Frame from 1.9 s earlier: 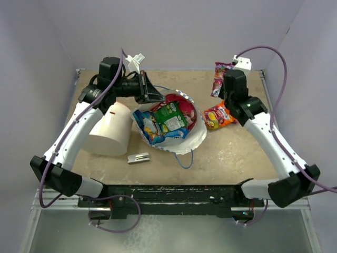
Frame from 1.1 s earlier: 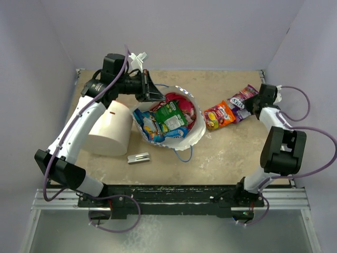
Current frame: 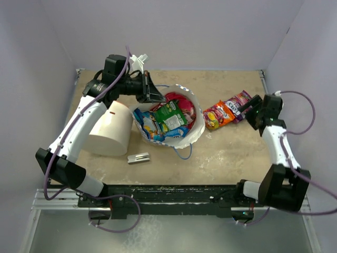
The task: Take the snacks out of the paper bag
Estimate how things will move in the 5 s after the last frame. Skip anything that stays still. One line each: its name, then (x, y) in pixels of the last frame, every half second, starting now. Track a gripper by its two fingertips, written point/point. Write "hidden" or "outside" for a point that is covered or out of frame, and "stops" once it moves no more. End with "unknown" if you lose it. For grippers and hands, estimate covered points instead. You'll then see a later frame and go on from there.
checkered paper bag with blue handles: (169, 117) (169, 118) (170, 119) (169, 120) (169, 122) (168, 125) (168, 125) (168, 122) stops
robot's left gripper: (166, 100)/(166, 100) (165, 103)/(165, 103) (166, 103)/(166, 103) (166, 101)/(166, 101) (168, 95)/(168, 95) (170, 92)/(170, 92) stops
robot's right gripper: (238, 109)/(247, 120) (205, 126)/(217, 132) (202, 104)/(214, 109) (179, 108)/(190, 101) (161, 128)/(172, 120) (170, 123)/(183, 118) (172, 126)/(187, 122) (168, 128)/(183, 122) (165, 125)/(176, 121) (167, 123)/(167, 122) (169, 122)/(170, 122)

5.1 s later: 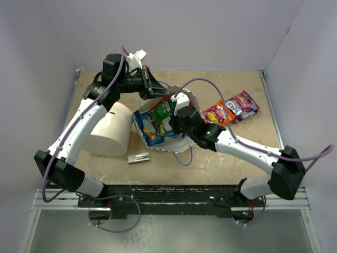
checkered paper bag with blue handles: (168, 120) (168, 119) (169, 118) (169, 118) (169, 117) (169, 117) (169, 117) (169, 121) (169, 126) (167, 131) (167, 132)
green candy packet: (166, 116) (170, 113) (200, 91) (221, 78) (222, 99) (218, 111) stops
large red crisp packet: (174, 110) (174, 110) (174, 110) (174, 110) (174, 110) (174, 110) (174, 110) (175, 112) (176, 114) (176, 117) (176, 117)
robot's right gripper: (170, 122)/(170, 122) (178, 121)/(178, 121) (208, 101)/(208, 101) (225, 81)/(225, 81) (225, 105)/(225, 105) (222, 113)/(222, 113) (225, 115)/(226, 115) (226, 110)/(234, 112) (216, 127)/(224, 130) (189, 105)/(198, 101) (153, 144)/(157, 128)

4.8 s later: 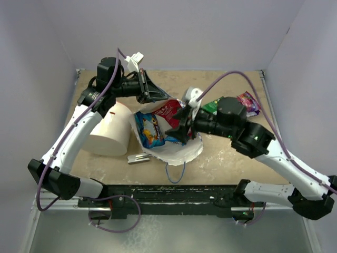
large red crisp packet: (176, 117) (174, 118) (175, 117) (175, 116) (175, 116) (166, 128) (161, 137) (189, 81) (222, 94) (219, 129) (228, 140)
small blue and red snack packet: (177, 138) hidden hidden (178, 139) (178, 139) (171, 147) (176, 146) (177, 141) stops
robot's right gripper: (165, 131)/(171, 117) (162, 136)/(161, 121) (167, 120)/(164, 106) (172, 111)/(170, 102) (171, 107)/(171, 107) (169, 120)/(169, 120) (170, 117)/(170, 117) (207, 58)/(207, 58) (238, 81)/(238, 81) (232, 121)/(232, 121) (247, 136)/(247, 136)

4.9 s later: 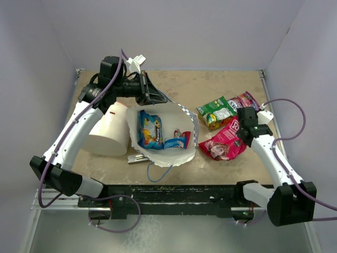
large red crisp packet: (227, 140) (234, 139) (237, 139) stops
robot's left gripper: (167, 100)/(167, 100) (167, 98)/(167, 98) (164, 87)/(164, 87) (163, 87)/(163, 87) (161, 84)/(161, 84) (160, 85)/(160, 85) (160, 87)/(160, 87) stops
robot's right gripper: (245, 136)/(245, 136) (253, 131)/(260, 136) (246, 109)/(262, 117) (195, 102)/(207, 99) (150, 130)/(157, 123) (145, 141)/(151, 136) (138, 144)/(145, 141) (140, 140)/(148, 138) (134, 135)/(146, 132) (138, 134)/(145, 132) (146, 134)/(146, 134)

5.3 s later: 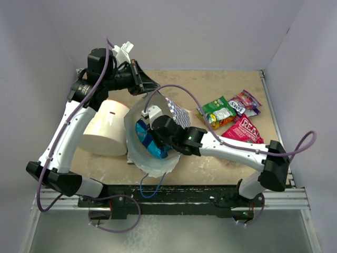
checkered paper bag with blue handles: (157, 133) (160, 127) (162, 125) (162, 126) (160, 126) (161, 125) (160, 128) (161, 129) (160, 129) (161, 123) (168, 106)
large blue snack packet: (152, 139) (154, 136) (158, 118) (191, 96) (244, 93) (247, 128) (244, 132) (249, 132) (236, 134) stops
small blue and red snack packet: hidden hidden (173, 137) (173, 137) (173, 137) (174, 134) (173, 136) (173, 137) (173, 136) (171, 132) (166, 112)
robot's left gripper: (160, 86)/(160, 86) (163, 84)/(163, 84) (164, 83)/(164, 83) (164, 84)/(164, 84) (161, 83)/(161, 83) (160, 86)/(160, 86) (161, 88)/(161, 88) (162, 95)/(162, 95) (161, 93)/(161, 93) (162, 76)/(162, 76) (164, 75)/(164, 75)
robot's right gripper: (153, 135)/(153, 135) (156, 133)/(156, 133) (161, 118)/(161, 118) (193, 89)/(193, 89) (244, 77)/(244, 77) (248, 111)/(248, 111) (252, 118)/(252, 118) (257, 112)/(257, 112) (228, 137)/(228, 136) (224, 139)/(231, 128) (217, 123)/(227, 112)

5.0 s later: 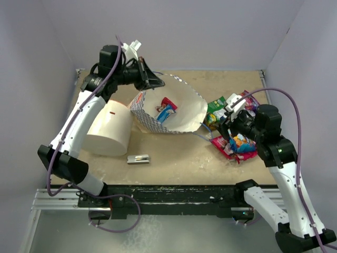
checkered paper bag with blue handles: (168, 104) (169, 111) (168, 120) (168, 126) (169, 126) (169, 125) (167, 124) (167, 123) (166, 121) (165, 120) (164, 119)
small blue and red snack packet: (166, 110) (167, 115) (168, 122) (170, 127) (172, 126) (172, 126) (172, 124) (171, 120) (171, 119) (170, 118) (166, 117)
robot's left gripper: (165, 83)/(165, 83) (172, 95)/(172, 95) (178, 106)/(178, 106) (175, 107)/(175, 107) (177, 107)/(177, 107) (179, 102)/(179, 102) (179, 102)/(179, 102) (177, 106)/(177, 106) (174, 102)/(174, 102) stops
robot's right gripper: (214, 124)/(224, 113) (203, 125)/(211, 115) (188, 136)/(194, 125) (170, 149)/(174, 136) (172, 145)/(176, 132) (169, 137)/(173, 124) (169, 133)/(173, 121) (168, 132)/(171, 125) (170, 131)/(171, 129) (168, 134)/(173, 127) (160, 127)/(166, 117)

